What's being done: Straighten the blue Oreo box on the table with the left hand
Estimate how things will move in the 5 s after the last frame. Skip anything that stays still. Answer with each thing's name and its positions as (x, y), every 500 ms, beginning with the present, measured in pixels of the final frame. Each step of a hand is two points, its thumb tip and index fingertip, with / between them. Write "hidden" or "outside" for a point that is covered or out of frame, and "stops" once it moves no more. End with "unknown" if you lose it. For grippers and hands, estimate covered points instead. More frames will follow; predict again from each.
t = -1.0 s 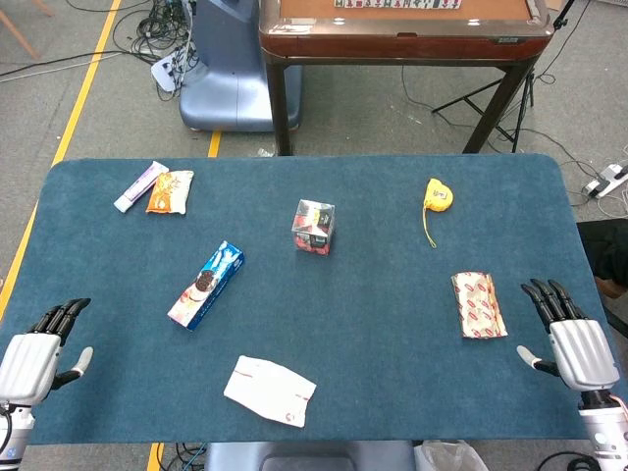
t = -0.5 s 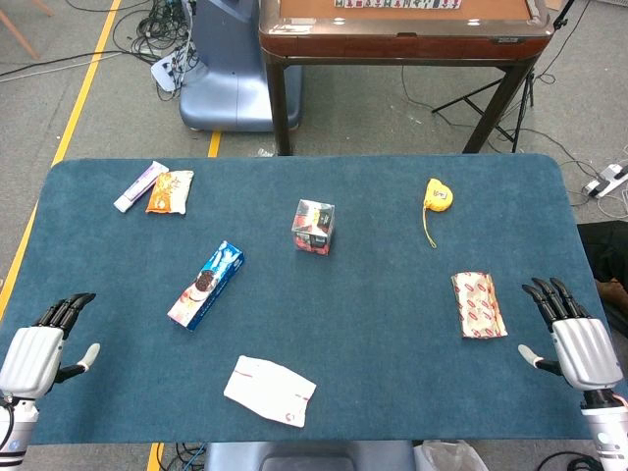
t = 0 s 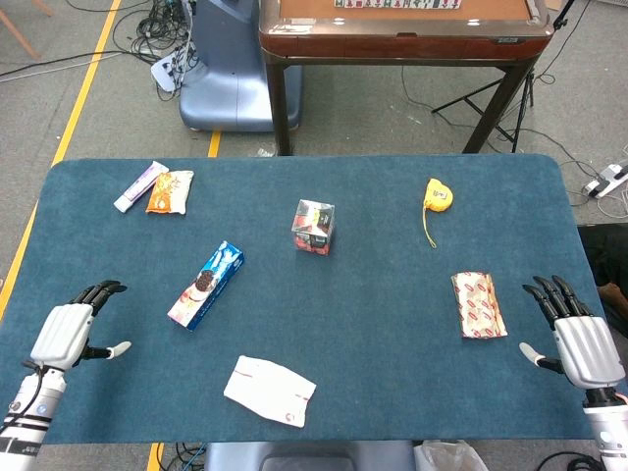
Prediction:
blue Oreo box: (206, 286) (206, 286) (206, 286) (206, 286) (208, 286) (215, 290) (228, 296) (241, 303) (254, 308) (266, 314) (278, 315)
left robot hand: (129, 343)/(127, 287) (158, 332)/(160, 282) (177, 327)/(179, 280) (187, 324)/(190, 278) (195, 324)/(201, 282) (205, 330)/(213, 291) (216, 339)/(226, 296) (228, 348)/(238, 304) (239, 354)/(251, 311) (249, 361)/(263, 317) (254, 367)/(269, 320)
right robot hand: (521, 344)/(523, 286) (527, 342)/(530, 284) (540, 343)/(546, 284) (542, 343)/(549, 284) (544, 344)/(551, 284) (546, 345)/(553, 284) (548, 346)/(558, 286) (553, 347)/(565, 286) (557, 348)/(570, 286) (561, 348)/(574, 287) (564, 348)/(575, 290)

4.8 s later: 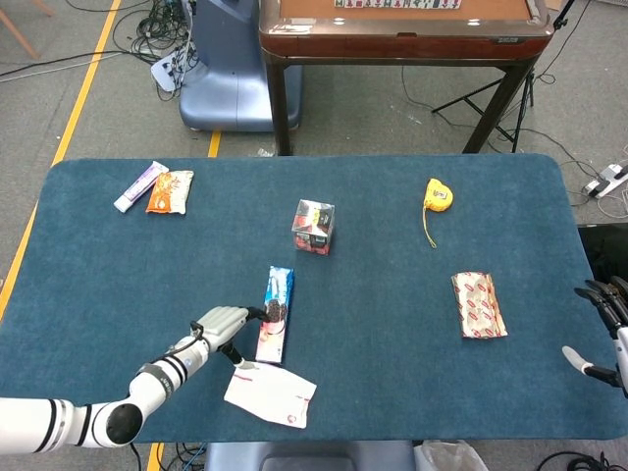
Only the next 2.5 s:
left robot hand: (254, 366)/(269, 319) (254, 367)/(270, 321) (225, 354)/(237, 304) (170, 353)/(175, 304) (124, 362)/(122, 316) (84, 369)/(77, 323)
right robot hand: (563, 347)/(575, 289) (564, 348)/(575, 291) (560, 349)/(569, 293) (550, 349)/(556, 294) (544, 348)/(550, 294) (544, 346)/(548, 292)

